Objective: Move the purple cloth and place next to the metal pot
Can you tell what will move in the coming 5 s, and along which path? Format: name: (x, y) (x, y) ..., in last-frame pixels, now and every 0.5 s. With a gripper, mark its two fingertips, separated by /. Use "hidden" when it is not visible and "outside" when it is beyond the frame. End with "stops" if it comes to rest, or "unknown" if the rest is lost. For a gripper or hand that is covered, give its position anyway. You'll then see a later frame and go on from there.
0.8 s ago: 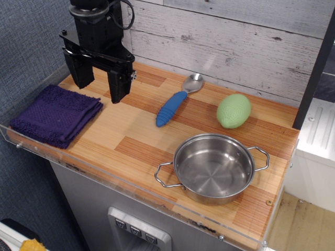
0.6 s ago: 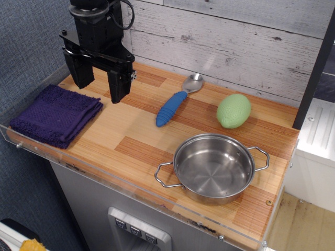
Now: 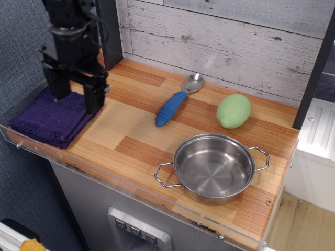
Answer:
purple cloth: (56, 116) (56, 116) (56, 116) (56, 116) (56, 116) (85, 127) (114, 139) (140, 149) (141, 154) stops
spoon with blue handle: (178, 100) (178, 100) (178, 100) (178, 100) (178, 100) (178, 100) (178, 100) (187, 102) (189, 103) stops
black robot gripper: (61, 97)/(93, 111) (43, 106)/(72, 120) (41, 112)/(68, 125) (41, 115)/(66, 127) (42, 116)/(65, 128) (71, 125)/(95, 139) (99, 135)/(124, 151) (124, 139)/(151, 156) (114, 132)/(144, 148) (109, 113)/(141, 128) (103, 92)/(138, 107)

